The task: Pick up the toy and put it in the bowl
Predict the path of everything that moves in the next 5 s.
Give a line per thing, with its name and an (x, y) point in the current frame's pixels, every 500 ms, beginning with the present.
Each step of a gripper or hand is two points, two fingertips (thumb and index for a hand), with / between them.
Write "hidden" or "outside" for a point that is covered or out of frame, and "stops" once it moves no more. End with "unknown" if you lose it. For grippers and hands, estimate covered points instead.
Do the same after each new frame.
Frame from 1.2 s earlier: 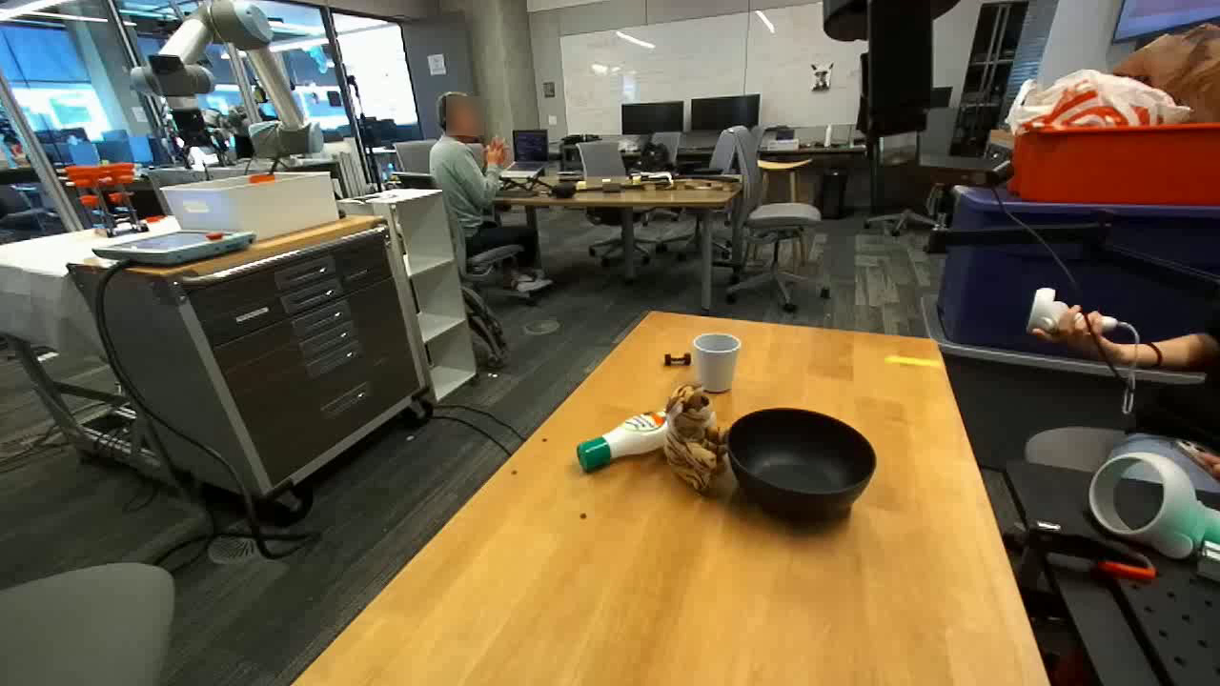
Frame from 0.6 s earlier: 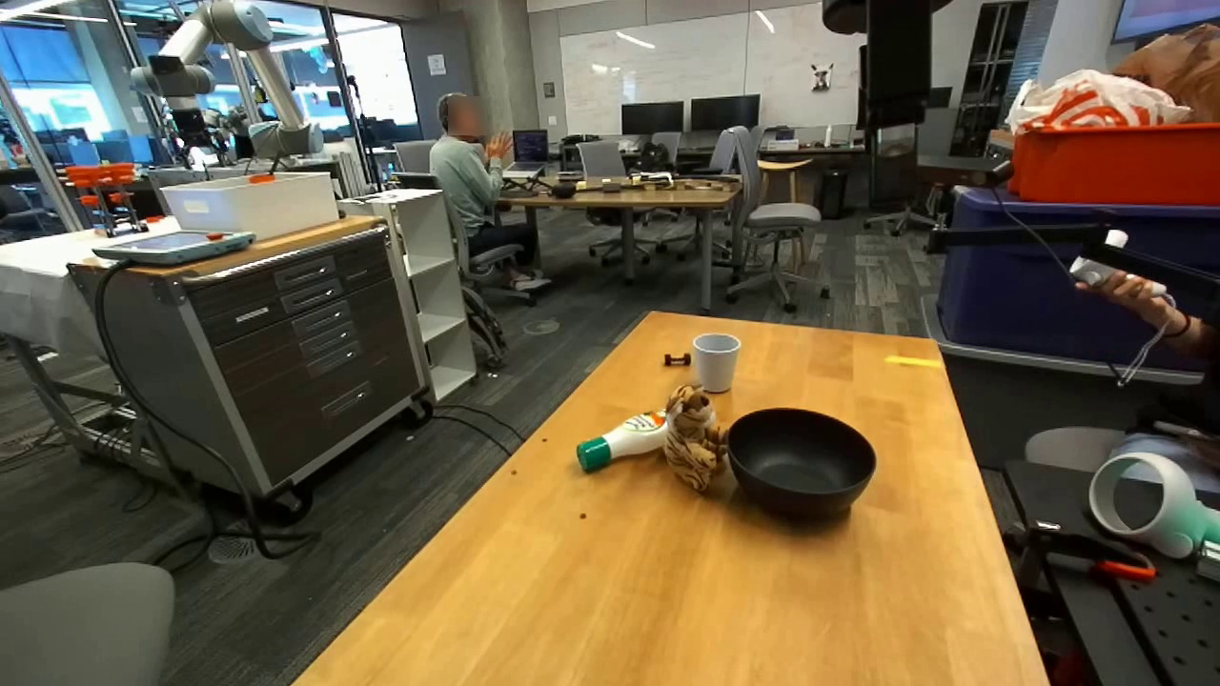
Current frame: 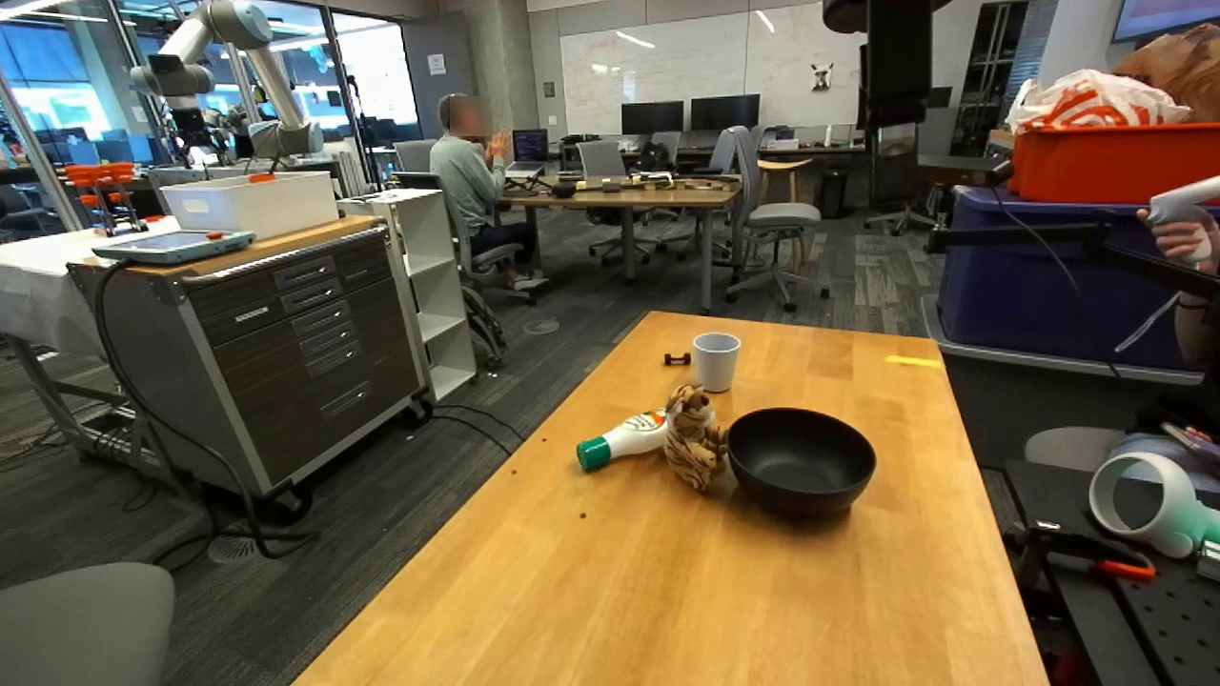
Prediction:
human hand, holding controller on the right: (1157, 229)/(1140, 213) (1124, 225)/(1099, 211) (1091, 222)/(1058, 208) (1048, 240)/(1018, 227) (1032, 265)/(1002, 253) (1027, 282)/(998, 269) (1023, 300)/(995, 288) (1020, 318)/(991, 307) (1018, 326)/(990, 319) (1018, 325)/(992, 320) (1028, 310)/(1004, 307)
human hand, of seated person on the left: (494, 143)/(499, 133) (518, 164)/(525, 158) (542, 186)/(551, 183) stops
gripper: (884, 207)/(891, 204) (876, 212)/(880, 210) (781, 227)/(748, 231) (735, 264)/(688, 283) (706, 293)/(658, 316) (701, 316)/(655, 341) (712, 339)/(668, 365) (723, 364)/(682, 393) (733, 378)/(694, 411) (732, 389)/(700, 417) (721, 404)/(710, 413)

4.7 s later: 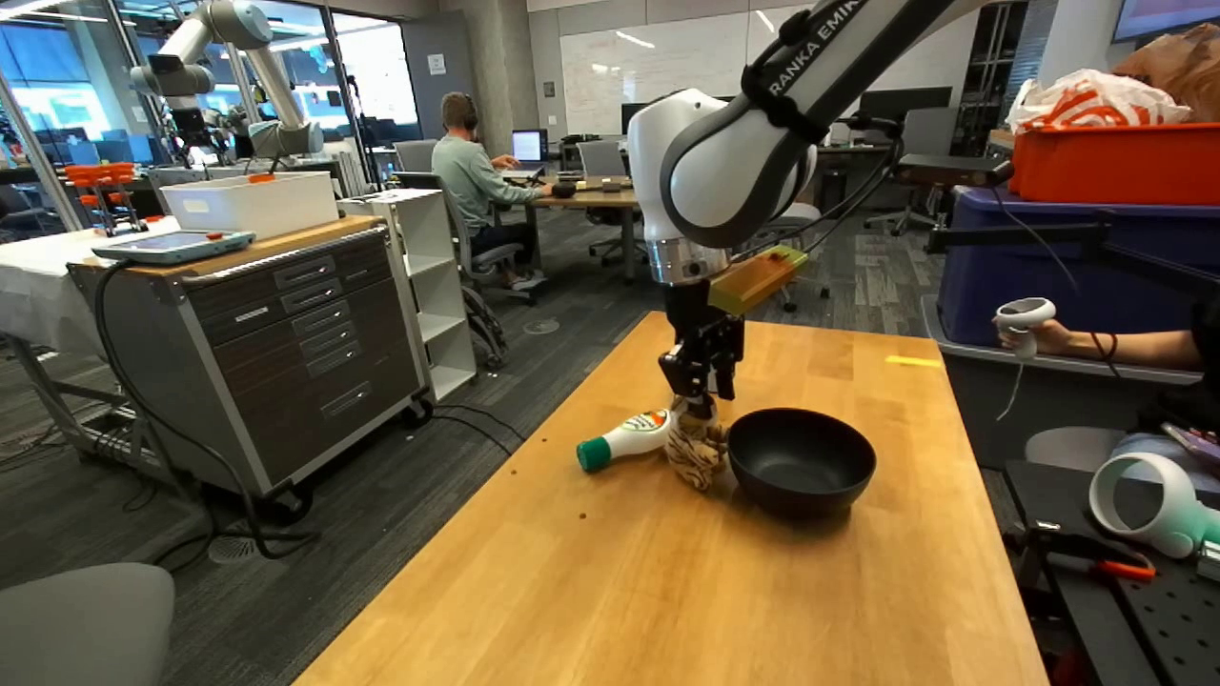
striped plush tiger toy: (694, 442) (677, 422) (661, 403) (650, 378) (667, 338) (723, 317) (756, 362) (780, 404) (787, 446) stops
human hand, holding controller on the right: (1018, 324)/(993, 320) (1037, 298)/(1014, 296) (1056, 272)/(1034, 271) (1088, 246)/(1064, 244) (1159, 224)/(1123, 215) (1159, 251)/(1123, 241) (1135, 302)/(1104, 290) (1124, 338)/(1091, 330) (1115, 339)/(1081, 327) (1131, 303)/(1096, 284) (1159, 252)/(1125, 232)
gripper: (727, 398)/(706, 416) (717, 405)/(710, 410) (701, 392)/(695, 397) (672, 344)/(665, 348) (702, 297)/(696, 301) (762, 272)/(757, 276) (793, 322)/(789, 327) (814, 366)/(810, 372) (815, 418)/(810, 425) (803, 405)/(783, 434) (781, 344)/(749, 373)

